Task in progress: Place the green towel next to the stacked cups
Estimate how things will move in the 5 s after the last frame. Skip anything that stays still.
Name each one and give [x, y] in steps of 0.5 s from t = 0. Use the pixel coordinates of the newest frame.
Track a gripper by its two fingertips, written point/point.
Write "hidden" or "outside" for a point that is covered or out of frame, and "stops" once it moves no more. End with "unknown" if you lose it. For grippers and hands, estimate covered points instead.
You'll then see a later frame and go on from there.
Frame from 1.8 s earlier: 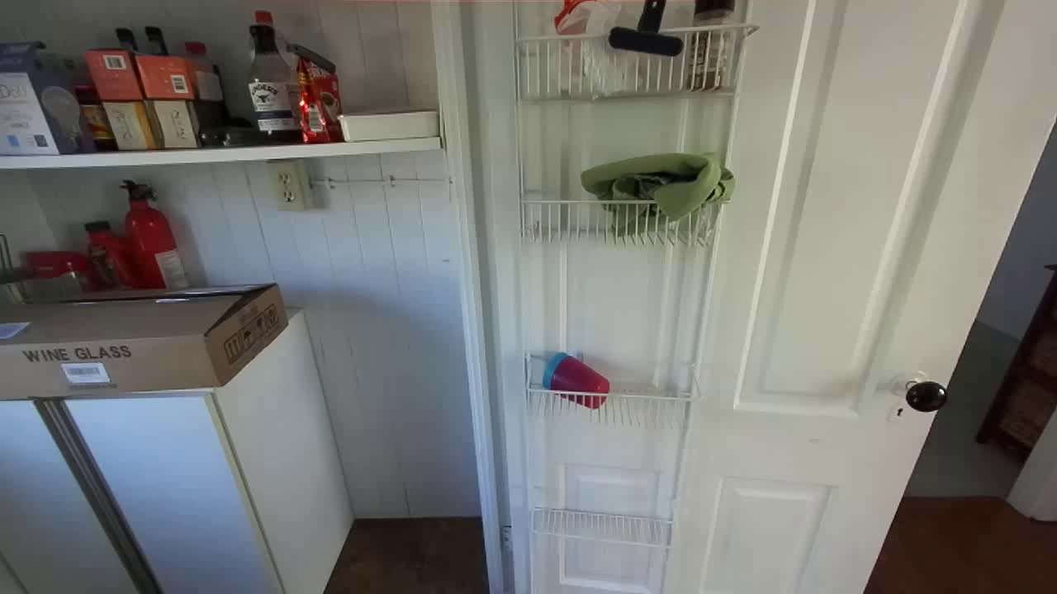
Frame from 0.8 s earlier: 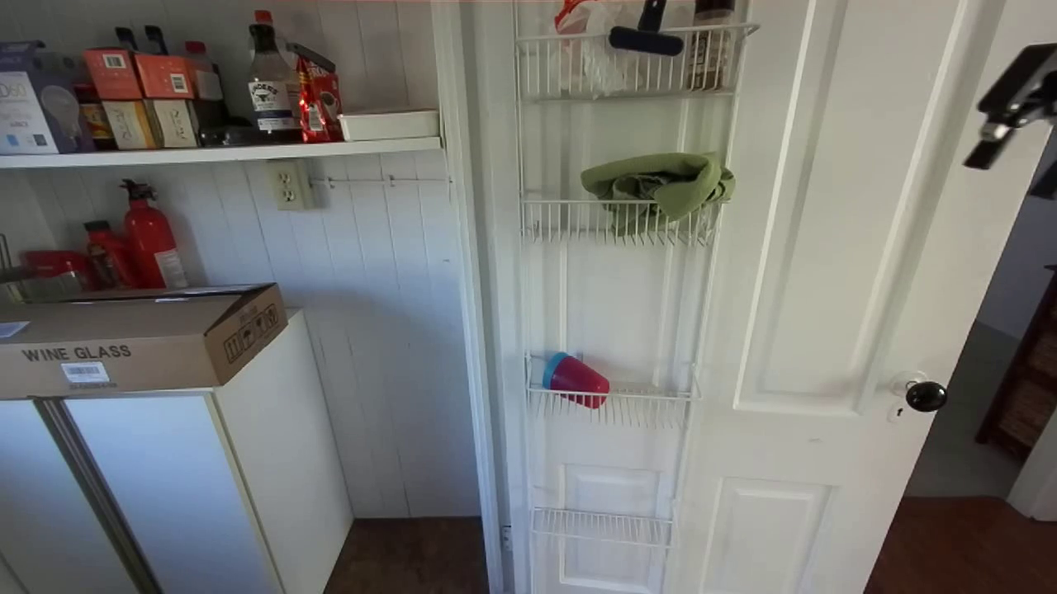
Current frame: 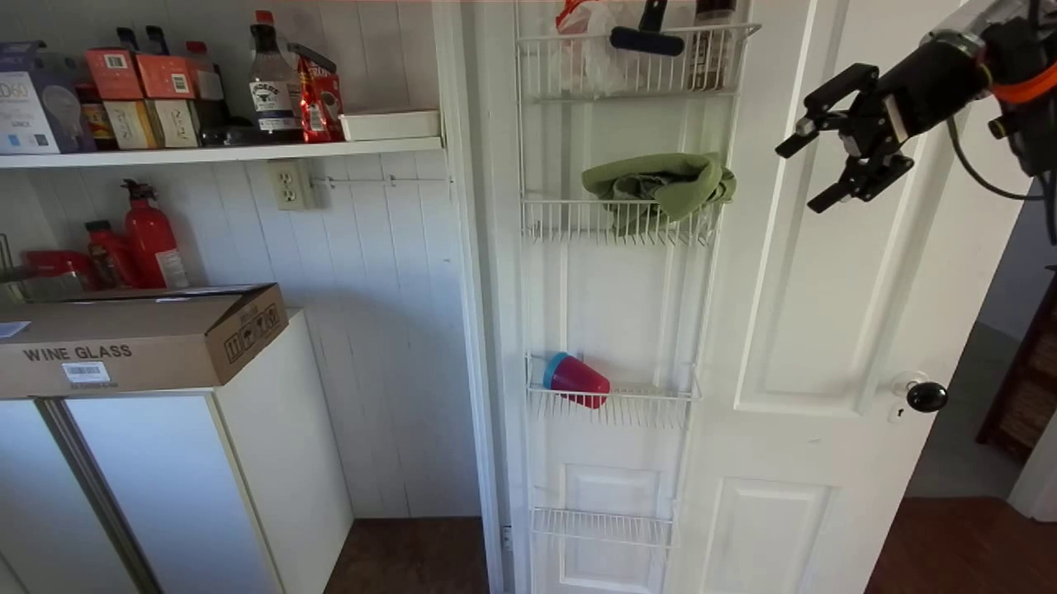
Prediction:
green towel: [657, 186] [657, 186] [657, 186] [657, 186] [657, 186] [657, 186] [656, 186] [656, 186] [659, 183] [685, 162] [783, 168]
gripper: [814, 207]/[783, 156] [791, 199]/[767, 144] [762, 176]/[746, 107] [737, 182]/[722, 114] [729, 176]/[715, 113] [722, 171]/[711, 129] [720, 188]/[706, 135] [705, 183]/[698, 160] [704, 160]/[703, 154] [727, 122]/[728, 115] [790, 109]/[793, 100]

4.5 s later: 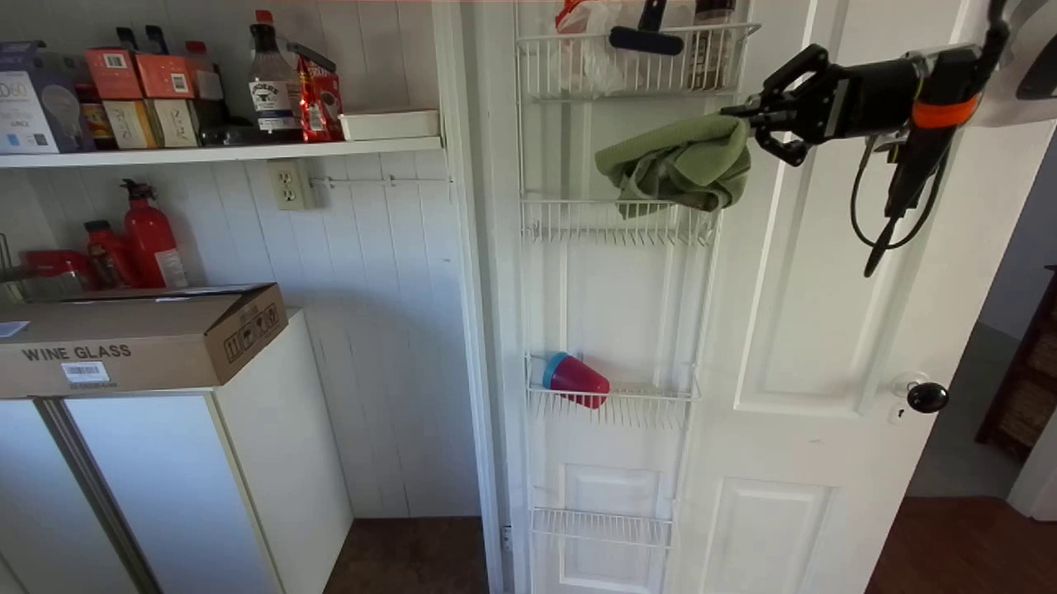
green towel: [679, 162] [777, 167] [875, 173] [965, 181] [938, 232] [876, 323] [858, 376] [829, 374] [792, 373] [745, 365] [713, 355]
gripper: [724, 125]/[725, 117] [786, 110]/[788, 101] [880, 57]/[883, 46] outside [1026, 62]/[1028, 49] [915, 222]/[914, 213] [873, 278]/[872, 270] [868, 278]/[867, 270] [819, 286]/[819, 279] [756, 285]/[757, 279] [729, 277]/[731, 272]

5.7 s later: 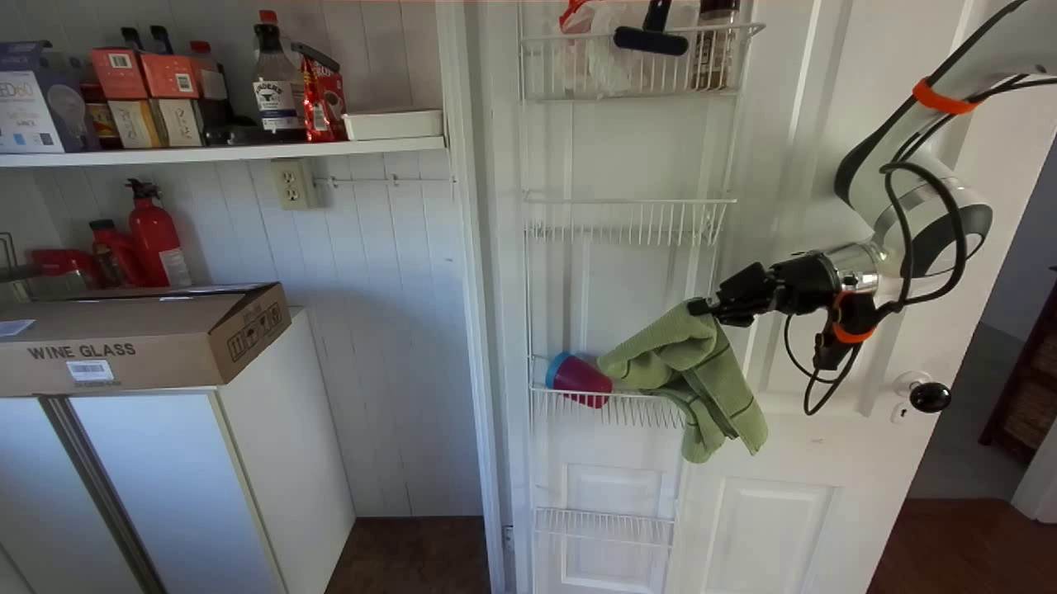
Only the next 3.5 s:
gripper: [688, 316]/[688, 313] [672, 333]/[672, 331] [670, 343]/[669, 340] [675, 344]/[664, 326] [695, 347]/[673, 310] [743, 333]/[715, 294] [822, 312]/[783, 276] [912, 271]/[867, 223]

